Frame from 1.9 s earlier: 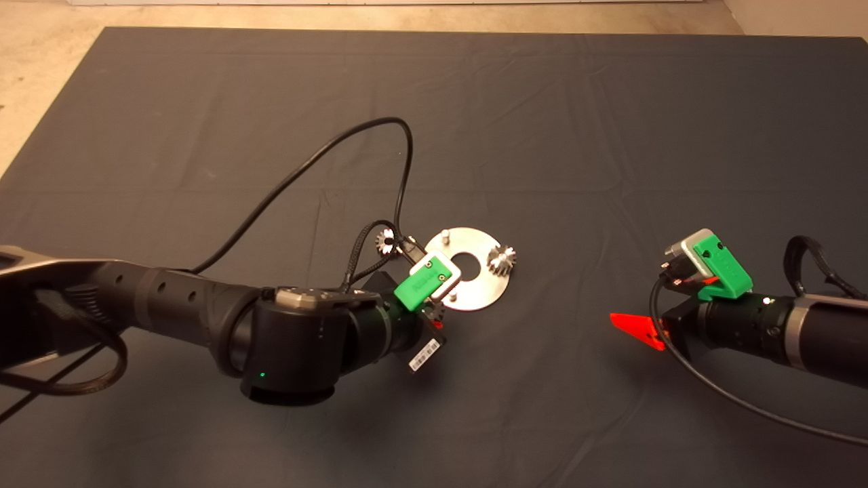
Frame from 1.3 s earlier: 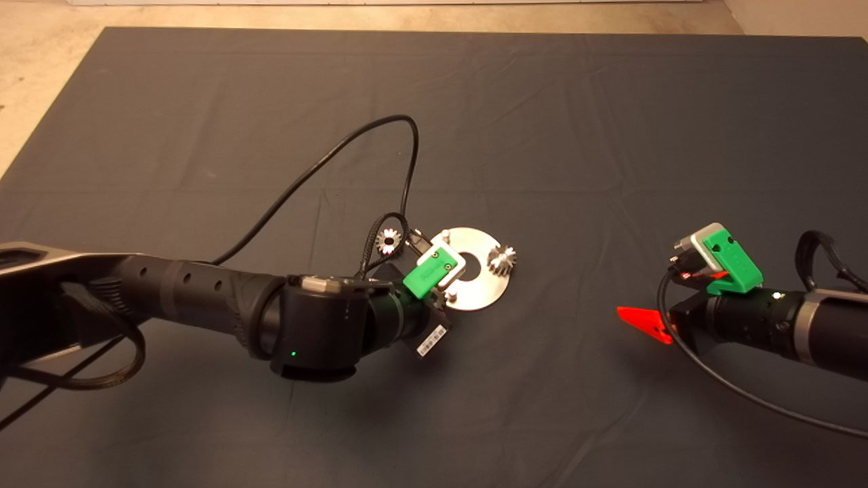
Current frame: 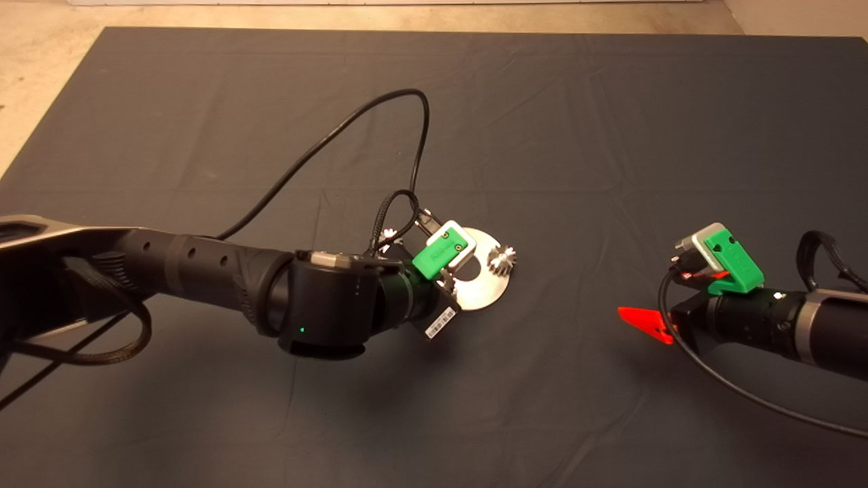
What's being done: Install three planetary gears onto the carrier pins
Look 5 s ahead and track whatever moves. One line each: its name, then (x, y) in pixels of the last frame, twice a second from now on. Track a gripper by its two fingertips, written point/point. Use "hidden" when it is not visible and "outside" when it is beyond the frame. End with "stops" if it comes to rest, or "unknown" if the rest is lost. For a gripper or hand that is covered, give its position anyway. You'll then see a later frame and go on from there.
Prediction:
robot's left gripper: (429, 284)/(441, 295) (431, 280)/(442, 291) (439, 282)/(451, 293) (445, 286)/(457, 297) (444, 294)/(456, 305) (444, 291)/(456, 302) stops

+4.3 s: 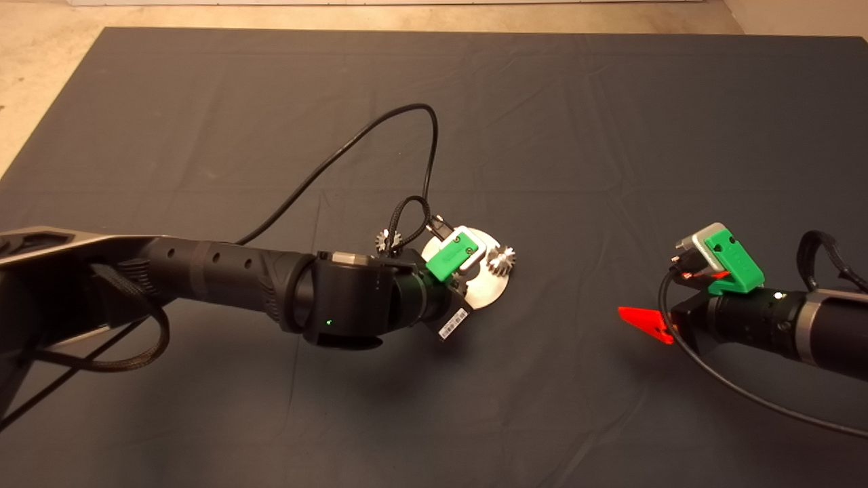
robot's left gripper: (442, 289)/(454, 300) (442, 288)/(455, 300) (440, 286)/(457, 302) (437, 284)/(459, 304) (433, 288)/(459, 314) (381, 261)/(410, 287) (367, 249)/(396, 273) (357, 240)/(386, 262) (358, 234)/(385, 255) (366, 243)/(392, 265) (370, 240)/(396, 262)
robot's right gripper: (624, 308)/(672, 282) (624, 308)/(672, 282) (624, 309)/(672, 282) (624, 309)/(672, 282) (623, 309)/(672, 282) (622, 309)/(670, 282) (623, 301)/(672, 274) (625, 295)/(674, 267) stops

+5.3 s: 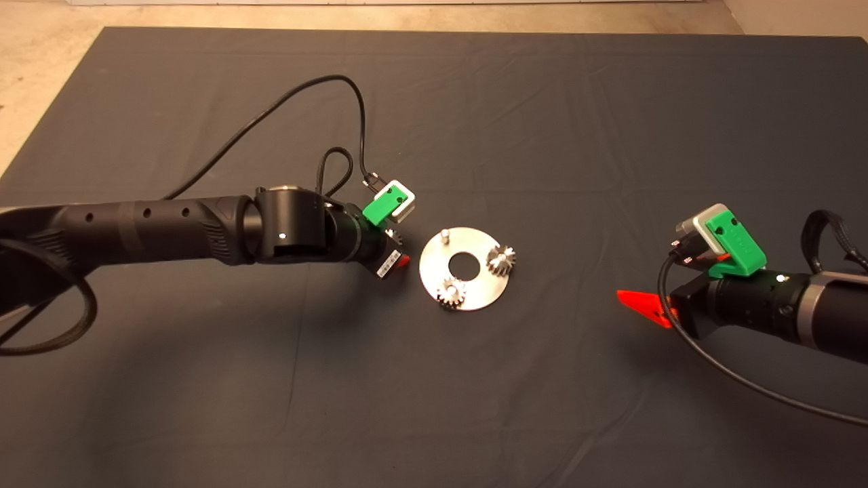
small silver gear: (389, 243) (389, 243) (389, 243) (389, 243) (389, 243) (389, 243) (389, 243) (397, 239) (426, 242) (431, 231) (435, 228)
robot's left gripper: (375, 237)/(400, 258) (379, 237)/(401, 256) (381, 239)/(398, 253) (382, 240)/(397, 252) (384, 241)/(396, 252) (385, 243)/(395, 252) (386, 245)/(395, 253) (390, 240)/(399, 248) (422, 245)/(431, 253) (418, 226)/(427, 234) (427, 227)/(436, 235)

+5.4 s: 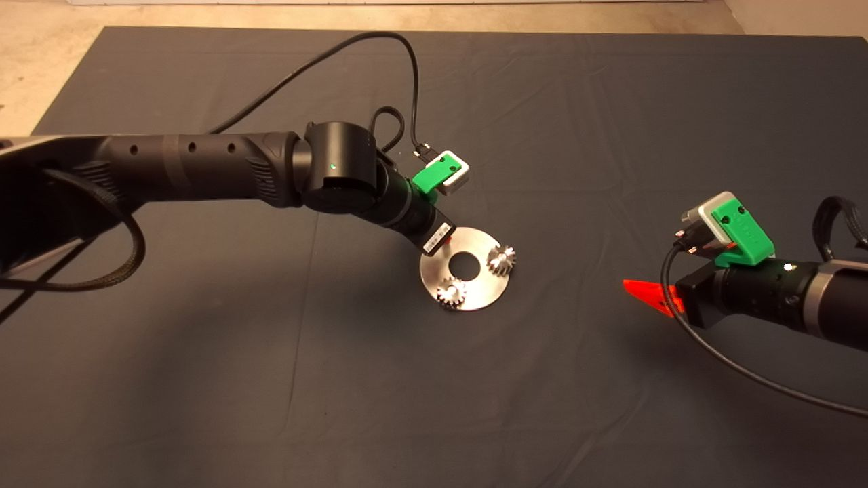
robot's left gripper: (431, 228)/(440, 236) (431, 225)/(441, 233) (437, 225)/(447, 233) (439, 225)/(449, 233) (444, 222)/(453, 230) (443, 220)/(453, 227) (444, 218)/(454, 225) (444, 218)/(453, 226) (448, 223)/(458, 231) (447, 223)/(456, 231) (446, 229)/(454, 237)

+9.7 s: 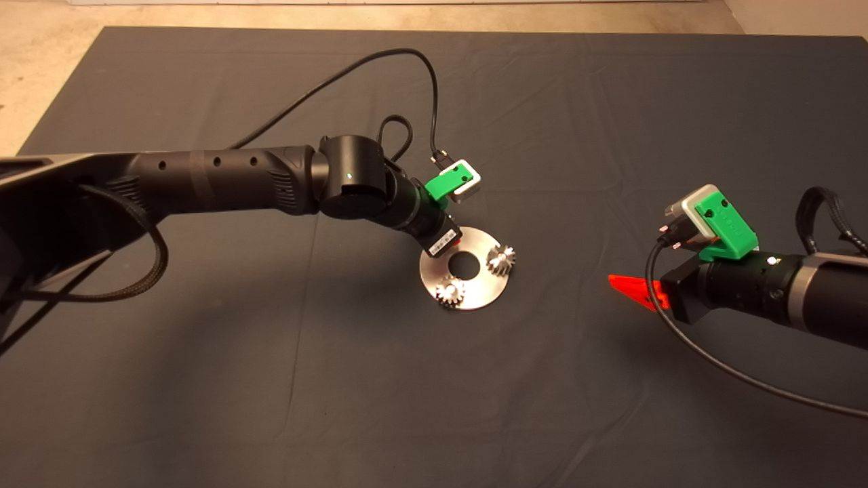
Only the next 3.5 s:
robot's left gripper: (440, 227)/(449, 238) (439, 226)/(450, 240) (436, 224)/(453, 242) (431, 230)/(451, 254) (366, 238)/(391, 272) (307, 273)/(343, 314) (289, 290)/(332, 330) (325, 381)/(364, 424)
robot's right gripper: (614, 276)/(665, 244) (614, 276)/(665, 244) (614, 276)/(665, 244) (614, 277)/(665, 244) (589, 281)/(637, 246) (523, 304)/(569, 259) (486, 348)/(531, 302) (527, 356)/(572, 318)

